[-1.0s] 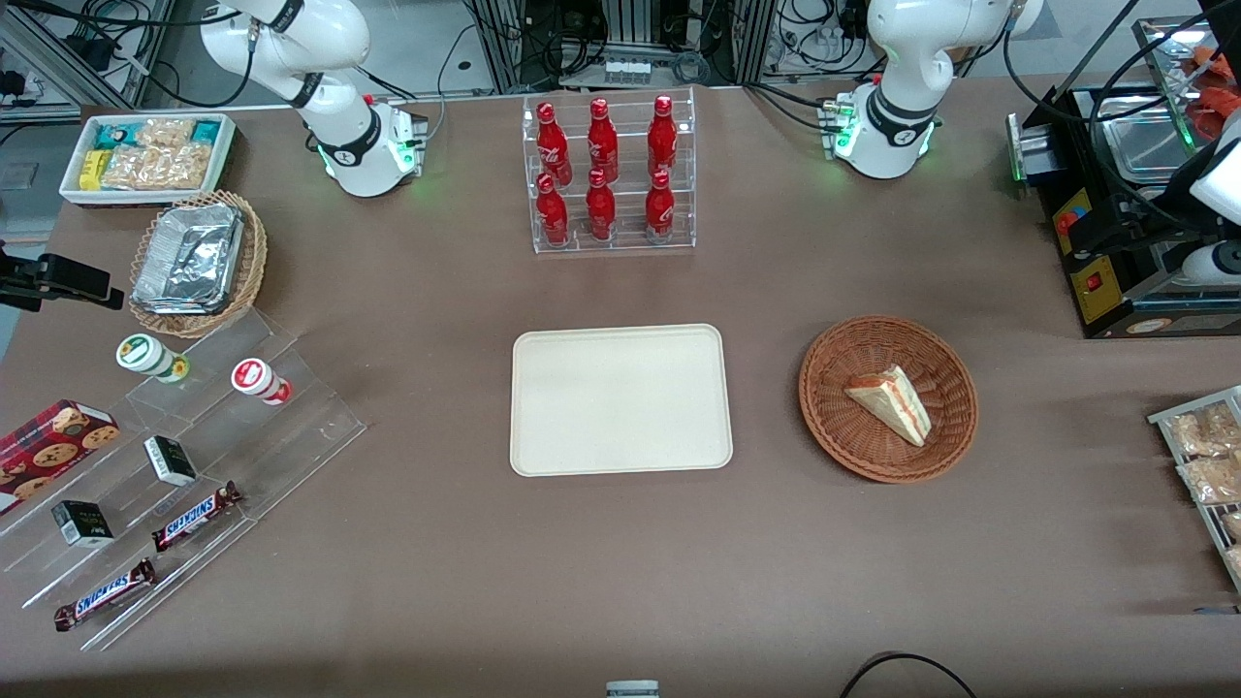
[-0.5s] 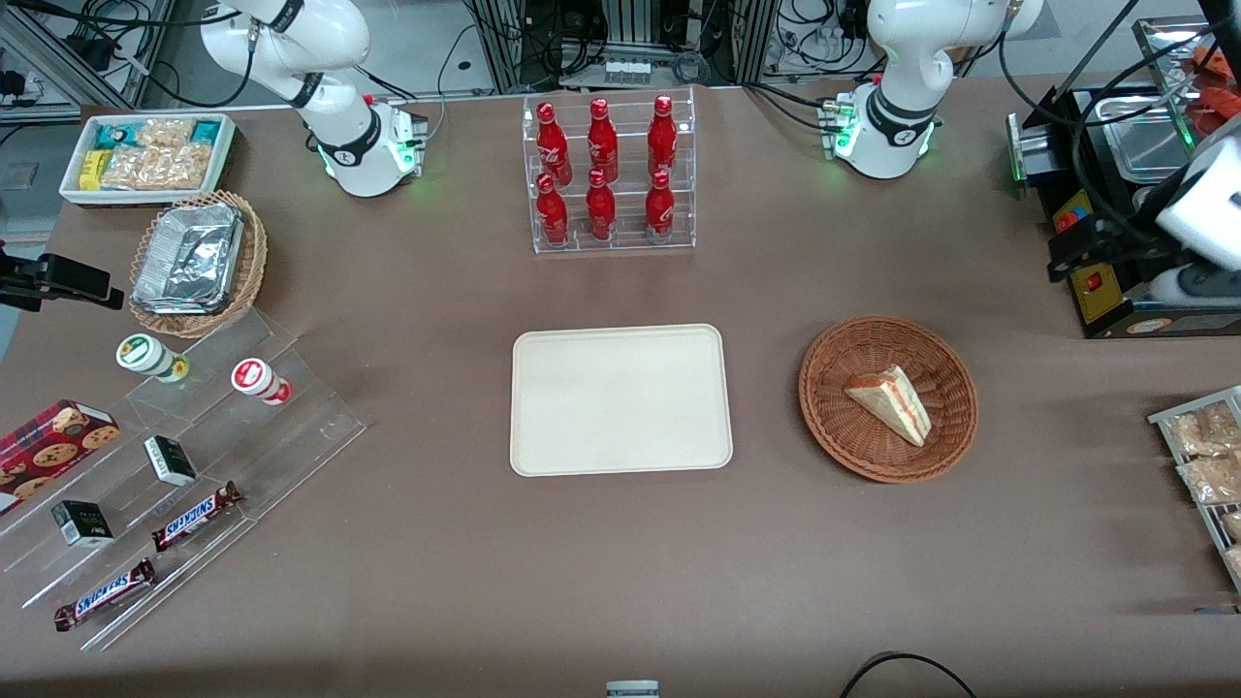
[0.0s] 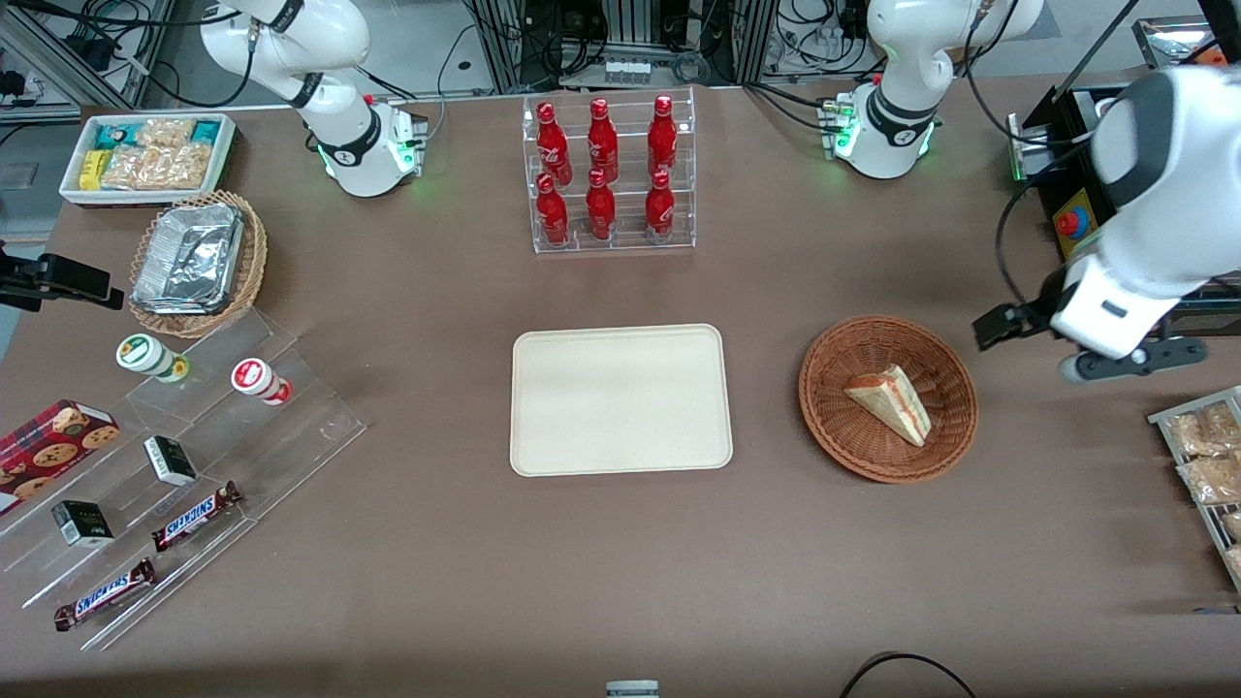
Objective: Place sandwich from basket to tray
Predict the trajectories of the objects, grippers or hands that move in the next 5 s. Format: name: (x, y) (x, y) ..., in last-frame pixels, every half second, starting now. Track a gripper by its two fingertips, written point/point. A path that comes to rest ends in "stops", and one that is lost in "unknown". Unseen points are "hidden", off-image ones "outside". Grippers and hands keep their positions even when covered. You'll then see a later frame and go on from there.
triangular sandwich: (892, 403) (892, 403) (892, 403) (892, 403) (892, 403) (899, 417) (871, 410) (771, 404) (679, 405) (634, 395) (631, 390)
gripper: (981, 345)/(1048, 332) (927, 377)/(971, 343) (900, 389)/(935, 353) (882, 399)/(915, 365) (875, 405)/(904, 374) (888, 405)/(899, 394) (896, 392)/(903, 386) (729, 371)/(738, 368) (648, 378)/(656, 376) (628, 368)/(636, 368) (622, 368)/(634, 367)

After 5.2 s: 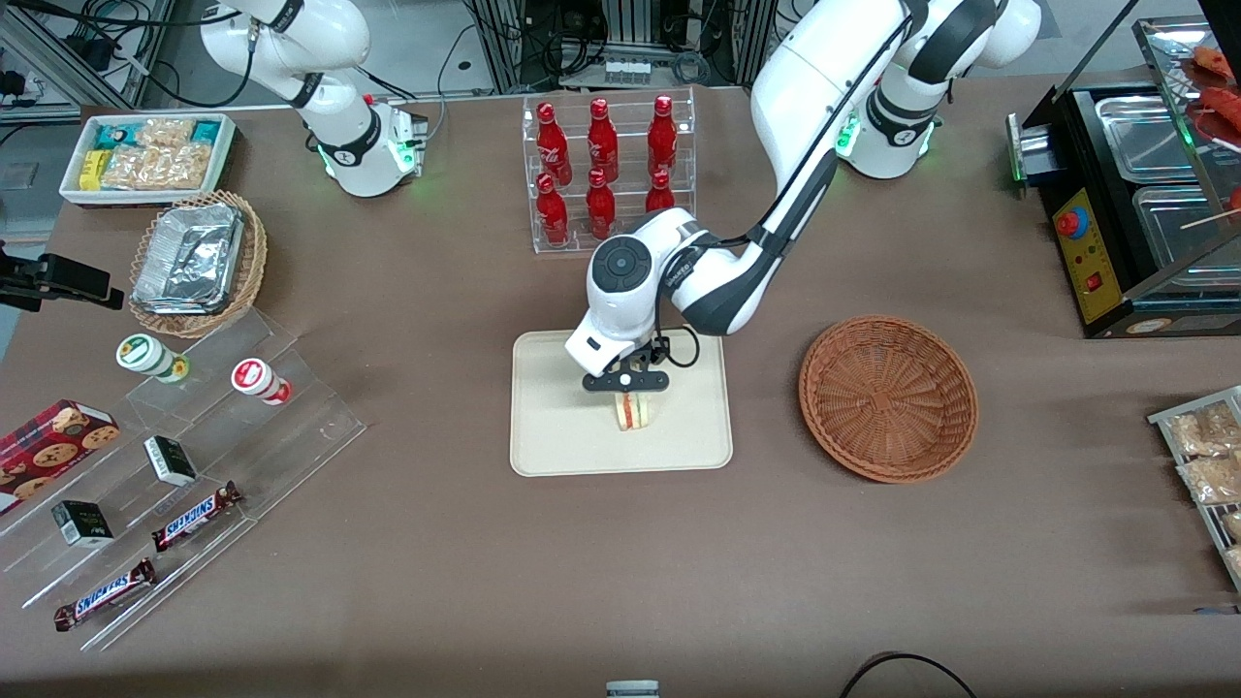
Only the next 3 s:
gripper: (612, 369)/(639, 368) (598, 358)/(655, 354) (708, 353)/(776, 339) (856, 344)/(933, 333) (1004, 281)/(1088, 285) (1031, 277)/(1117, 286) (1030, 287)/(1115, 293)

